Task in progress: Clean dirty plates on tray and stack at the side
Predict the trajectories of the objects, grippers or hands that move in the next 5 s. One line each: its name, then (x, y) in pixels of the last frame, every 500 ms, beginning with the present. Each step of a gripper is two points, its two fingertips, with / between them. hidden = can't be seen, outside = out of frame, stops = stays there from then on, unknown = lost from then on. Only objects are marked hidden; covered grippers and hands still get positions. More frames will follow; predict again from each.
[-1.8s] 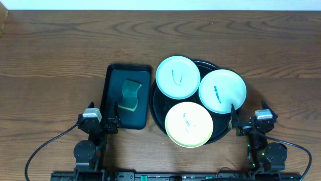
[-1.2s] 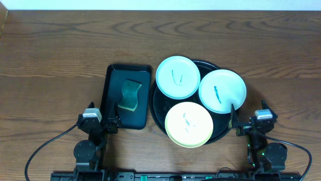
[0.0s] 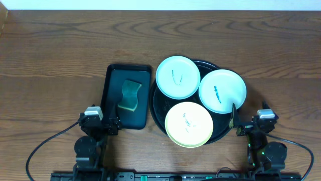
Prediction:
green and yellow sponge: (130, 96) (130, 96) (130, 96) (130, 96) (130, 96) (130, 96) (130, 96) (132, 95) (144, 99) (183, 114) (181, 113)
robot's left gripper: (95, 104)/(115, 104) (94, 100)/(115, 100) (98, 96)/(118, 96) (108, 84)/(126, 85) (123, 91)/(135, 93) (128, 95)/(131, 95) (128, 92)/(129, 92) (131, 93)/(132, 93) (145, 95)/(146, 95) (190, 112)/(191, 112) (182, 116)/(184, 116)
robot's right gripper: (233, 105)/(261, 102) (235, 104)/(261, 105) (228, 101)/(253, 102) (215, 104)/(233, 103) (213, 104)/(231, 103) (214, 105)/(231, 104) (212, 110)/(225, 109) (207, 120)/(214, 119) (208, 122)/(208, 122) stops

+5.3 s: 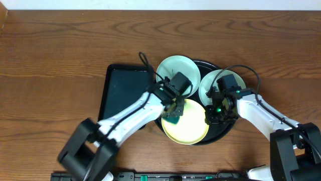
green and yellow sponge: (174, 110) (147, 93) (125, 89) (126, 91) (127, 93) stops
yellow plate: (185, 122) (189, 123) (201, 100) (211, 91) (221, 82) (235, 82) (250, 90) (266, 98) stops
light blue plate: (222, 91) (222, 91) (222, 91) (222, 91) (222, 91) (222, 91) (222, 91) (222, 91) (221, 91) (218, 96) (212, 106)
robot's left gripper: (173, 108)/(174, 108) (143, 89)/(144, 89) (124, 87)/(125, 87) (121, 90)/(130, 89) (120, 90)/(130, 88) (120, 90)/(131, 88) (121, 90)/(131, 89) (121, 90)/(131, 89) (121, 90)/(131, 89) (120, 92)/(131, 91) (120, 95)/(132, 93)
robot's right gripper: (207, 122)/(207, 122) (212, 117)/(212, 117) (223, 95)/(223, 95) (219, 83)/(219, 83) (237, 79)/(237, 79) (283, 93)/(283, 93) (290, 106)/(293, 109) (249, 87)/(259, 91) (238, 92)/(244, 93) (242, 102)/(242, 102) (232, 110)/(232, 110)

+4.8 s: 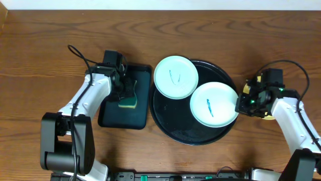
green and yellow sponge: (128, 94) (128, 94) (128, 92) (130, 81) (153, 90) (177, 99) (199, 116) (194, 111) (199, 117) (196, 115) (171, 100)
light blue plate: (214, 105) (210, 107) (208, 109) (208, 109) (205, 112) (202, 115) (201, 117) (200, 116) (200, 116) (200, 116) (202, 112)
robot's left gripper: (120, 95)/(132, 94) (122, 92)/(133, 91) (128, 94)/(129, 94) (128, 81)/(129, 81) (129, 77)/(130, 78) (167, 92)/(168, 93) (202, 117)/(203, 117) (190, 109)/(191, 110) (199, 115)/(200, 116) (193, 114)/(194, 114) (177, 99)/(178, 100)
robot's right gripper: (236, 108)/(236, 108) (231, 110)/(231, 110) (230, 111)/(230, 111) (230, 111)/(230, 111) (230, 111)/(230, 111) (223, 119)/(223, 119) (222, 120)/(222, 120) (221, 120)/(221, 120) (221, 120)/(221, 120) (221, 121)/(221, 121) (222, 118)/(222, 118)

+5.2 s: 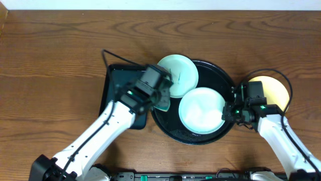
green and yellow sponge: (163, 96) (187, 103) (197, 114) (188, 106) (171, 90) (197, 105) (195, 116) (175, 103) (149, 95) (127, 90) (128, 92)
light blue plate: (202, 111) (201, 116) (201, 117) (201, 117) (202, 112) (200, 117) (199, 117) (199, 116) (205, 109) (216, 96) (212, 80)
robot's left gripper: (162, 93)/(163, 93) (188, 101)/(189, 101) (201, 118)/(202, 118) (187, 102)/(188, 102) (168, 87)/(169, 87) (202, 112)/(203, 112) (191, 117)/(192, 117) (177, 100)/(178, 100) (135, 85)/(136, 85) (126, 88)/(127, 88) (127, 89)/(128, 89)
robot's right gripper: (225, 112)/(225, 112) (223, 119)/(223, 119) (223, 121)/(223, 121) (223, 120)/(223, 120) (225, 114)/(225, 114) (222, 121)/(222, 121) (221, 121)/(221, 121) (221, 119)/(221, 119) (230, 104)/(230, 104) (237, 90)/(237, 90) (227, 73)/(227, 73)

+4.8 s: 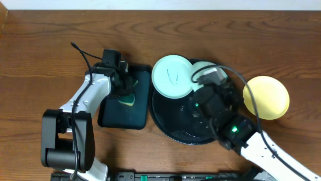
green and yellow sponge: (128, 92) (128, 92) (128, 92) (128, 92) (129, 93) (129, 93) (129, 93) (129, 93) (131, 93) (129, 86) (136, 85)
light blue plate: (211, 83) (215, 73) (250, 84) (268, 95) (266, 97) stops
light blue plate: (174, 76) (174, 76) (174, 76) (174, 76) (174, 76) (174, 76) (178, 88) (189, 104) stops
robot's left gripper: (127, 89)/(128, 89) (126, 89)/(128, 89) (126, 89)/(128, 89) (126, 89)/(128, 89) (126, 89)/(129, 89) (123, 89)/(132, 89) (123, 90)/(132, 90) (123, 93)/(133, 94) (130, 95)/(131, 95) (126, 86)/(127, 86) (124, 79)/(126, 80)
robot's right gripper: (228, 78)/(228, 78) (233, 75)/(233, 75) (277, 90)/(277, 90) (285, 91)/(292, 97) (211, 74)/(223, 74) (192, 78)/(201, 78) (199, 84)/(199, 84) (211, 102)/(211, 102) stops

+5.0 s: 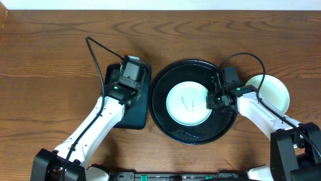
green and yellow sponge: (136, 85) (138, 89) (182, 90) (188, 106) (173, 89) (179, 98) (169, 96) (137, 83) (129, 92) stops
light blue plate: (189, 104) (188, 104) (185, 107) (185, 108) (184, 108) (184, 109) (185, 108) (199, 91) (211, 80) (219, 63) (242, 83)
robot's left gripper: (124, 79)/(126, 80) (136, 82)/(137, 83) (182, 92)/(183, 92) (187, 107)/(188, 108) (171, 90)/(172, 90) (183, 99)/(184, 100) (167, 96)/(168, 96) (135, 83)/(136, 83) (123, 91)/(133, 90) (117, 85)/(134, 84) (107, 97)/(126, 96)
robot's right gripper: (211, 102)/(211, 102) (210, 103)/(210, 103) (206, 105)/(206, 105) (207, 107)/(207, 107) (206, 108)/(206, 108) (207, 108)/(207, 108) (207, 106)/(207, 106) (221, 85)/(221, 85) (228, 72)/(228, 72) (232, 65)/(232, 65) (266, 81)/(266, 81)

